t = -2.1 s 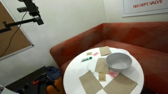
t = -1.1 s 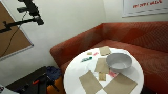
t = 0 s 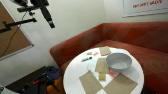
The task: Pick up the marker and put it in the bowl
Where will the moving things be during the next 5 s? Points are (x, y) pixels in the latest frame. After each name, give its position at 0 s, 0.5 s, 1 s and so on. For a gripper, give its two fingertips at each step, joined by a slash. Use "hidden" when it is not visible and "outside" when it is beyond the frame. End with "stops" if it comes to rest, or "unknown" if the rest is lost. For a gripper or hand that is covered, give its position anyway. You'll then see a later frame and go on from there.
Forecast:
gripper: (54, 28)/(53, 27) (62, 31)/(62, 28) (71, 34)/(70, 31) (75, 41)/(75, 37) (80, 47)/(79, 43) (83, 53)/(82, 48) (85, 56)/(84, 51) (87, 58)/(86, 53) (88, 59)/(87, 54) (87, 61)/(87, 57) (87, 60)/(87, 59)

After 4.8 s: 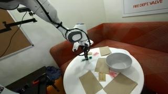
green and white marker: (86, 59) (87, 56) (89, 48) (92, 41) (99, 39) (104, 43) (109, 49) (113, 54) (117, 59) (120, 62) (120, 65)
gripper: (87, 60)/(87, 58) (88, 57)/(88, 56) (89, 49)/(89, 48) (93, 42)/(93, 41) (101, 38)/(100, 37) (108, 44)/(107, 43) (112, 50)/(112, 49) (115, 55)/(114, 54) (120, 57)/(120, 56) (121, 59)/(120, 55) (121, 57)/(119, 50)

